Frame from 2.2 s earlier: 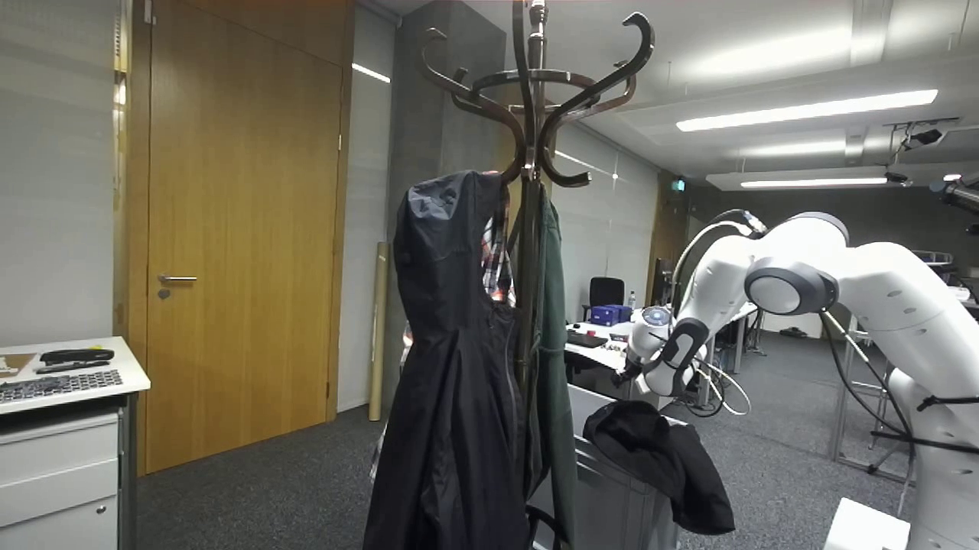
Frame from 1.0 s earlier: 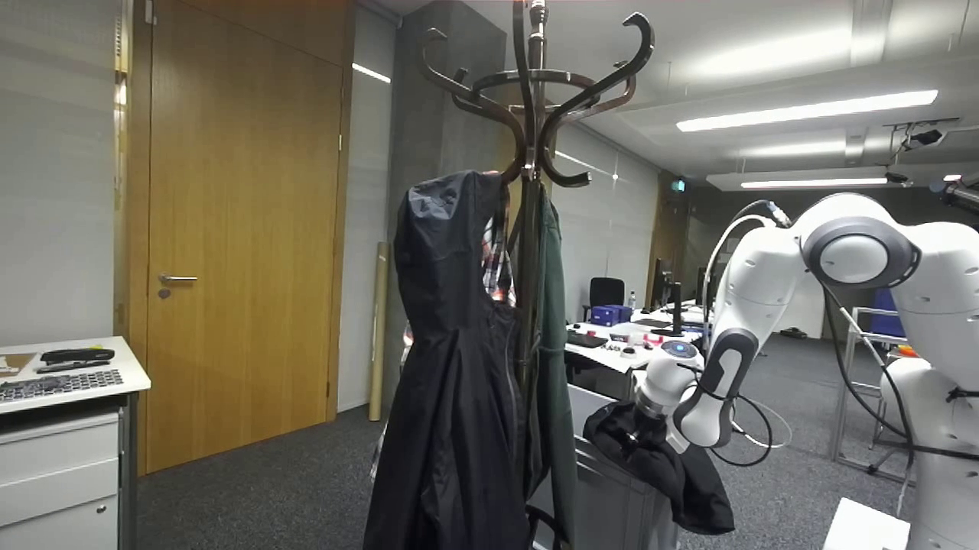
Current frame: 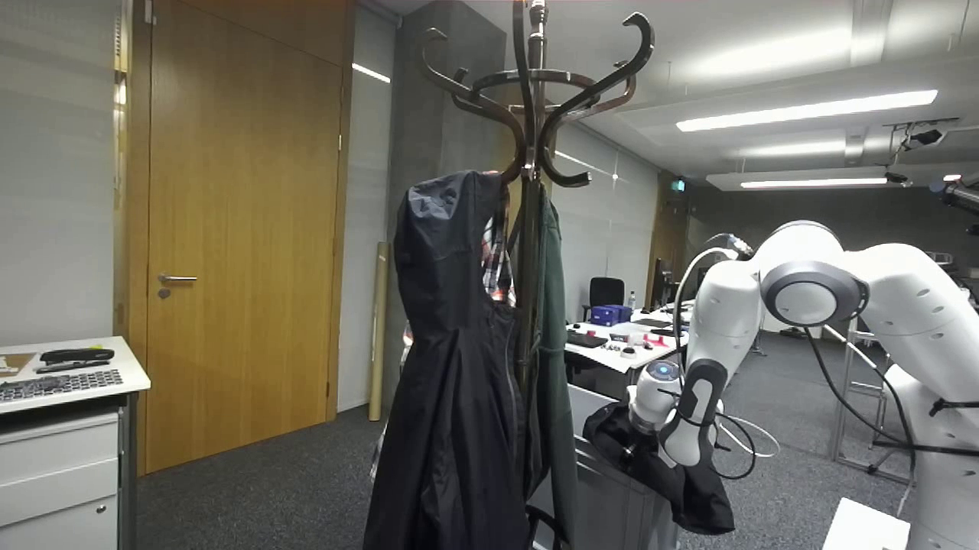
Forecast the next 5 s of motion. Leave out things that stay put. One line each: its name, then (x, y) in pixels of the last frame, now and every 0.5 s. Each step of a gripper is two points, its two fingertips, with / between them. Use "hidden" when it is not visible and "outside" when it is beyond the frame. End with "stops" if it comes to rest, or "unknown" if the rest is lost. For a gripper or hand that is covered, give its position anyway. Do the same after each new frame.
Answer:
gripper: (642, 447)/(626, 468) (637, 454)/(620, 474) (634, 457)/(617, 478) (636, 462)/(627, 473) (635, 459)/(632, 464) (643, 438)/(639, 443) (644, 434)/(639, 441) (638, 437)/(636, 440) (641, 417)/(640, 418) (641, 405)/(640, 406) (634, 396)/(633, 397)

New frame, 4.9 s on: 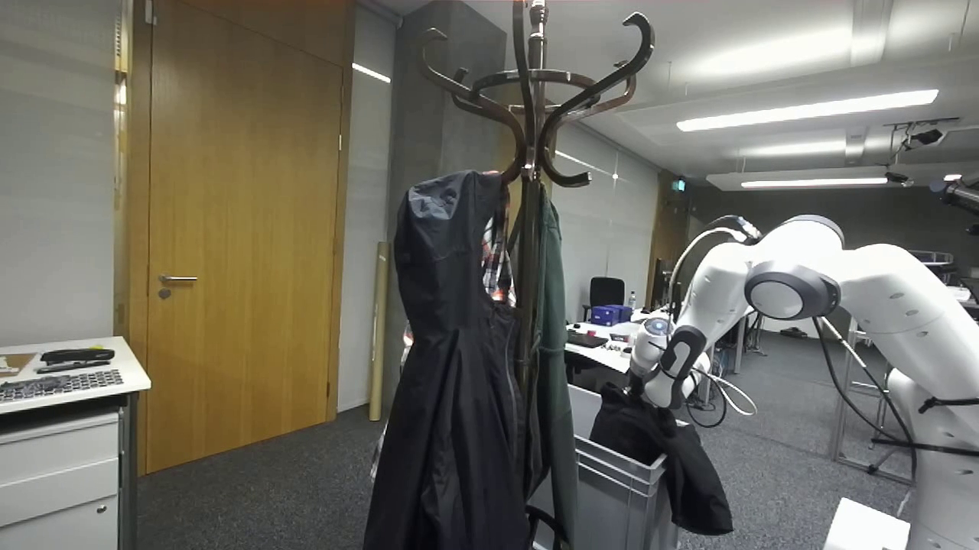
gripper: (635, 397)/(634, 398) (636, 396)/(628, 401) (636, 392)/(616, 404) (640, 389)/(619, 401) (659, 403)/(641, 419) (698, 416)/(680, 433) (720, 417)/(699, 432) (719, 418)/(699, 432) (732, 425)/(711, 438) (751, 418)/(728, 425) (736, 401)/(718, 406)

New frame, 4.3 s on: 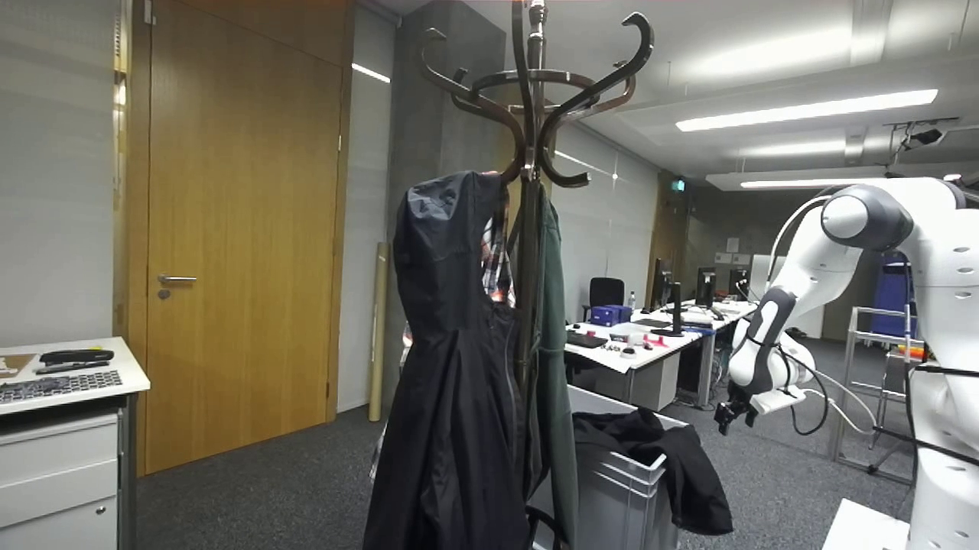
gripper: (748, 423)/(724, 431) (741, 402)/(722, 408) (733, 402)/(716, 406) (735, 406)/(717, 409) (739, 414)/(723, 417) (733, 432)/(721, 435) (732, 442)/(720, 445) (730, 457)/(716, 459) (718, 465)/(705, 467) (703, 468)/(694, 471) (695, 468)/(693, 469)

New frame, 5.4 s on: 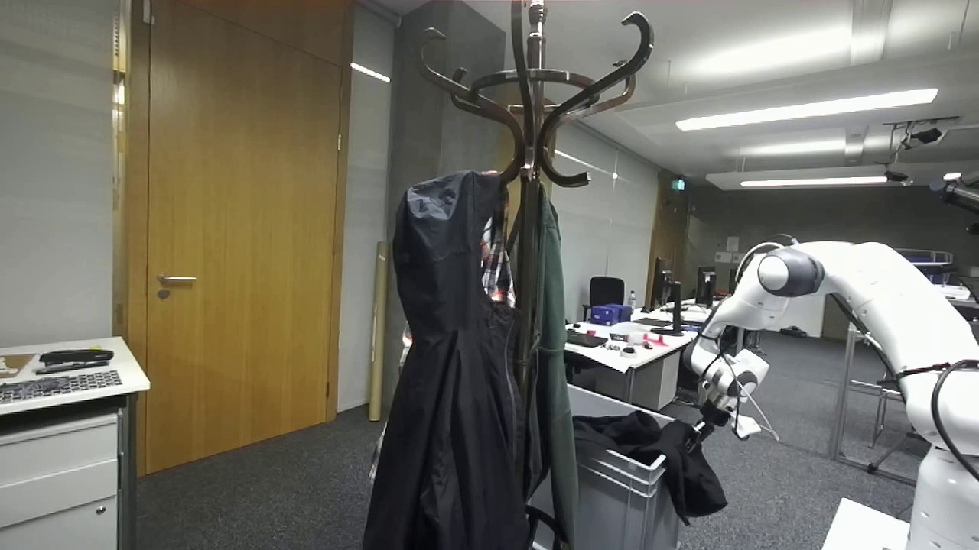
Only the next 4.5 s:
black garment: (655, 455) (660, 439) (652, 419) (639, 421) hidden hidden hidden hidden hidden hidden
gripper: (690, 452)/(690, 452) (681, 405)/(681, 405) (657, 373)/(657, 373) (642, 379)/(641, 379) (645, 388)/(637, 386) (664, 396)/(646, 393) (727, 428)/(705, 430) (756, 432)/(735, 438) (765, 424)/(754, 434) (757, 416)/(747, 425)

